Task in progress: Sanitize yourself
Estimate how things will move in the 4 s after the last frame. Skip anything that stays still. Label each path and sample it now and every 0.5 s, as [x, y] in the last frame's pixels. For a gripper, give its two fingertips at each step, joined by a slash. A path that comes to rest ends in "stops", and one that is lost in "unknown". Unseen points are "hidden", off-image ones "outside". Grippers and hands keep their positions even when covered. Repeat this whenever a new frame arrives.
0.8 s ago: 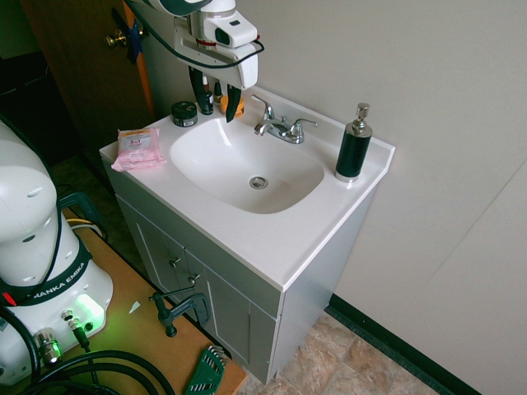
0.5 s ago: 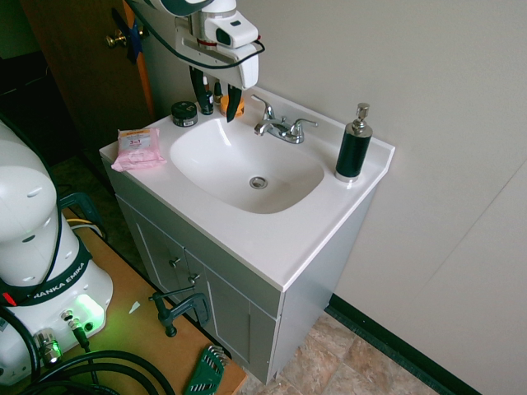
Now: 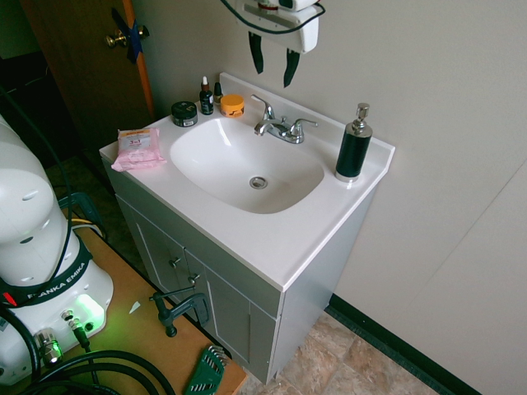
gripper: [287, 84]/[263, 71] [332, 66]/[309, 53] [357, 79]/[342, 70] [367, 92]/[365, 90] [369, 100]/[369, 100] [366, 105]/[366, 105] [364, 106]/[364, 106] [343, 77]/[343, 77] [306, 99]/[301, 95]

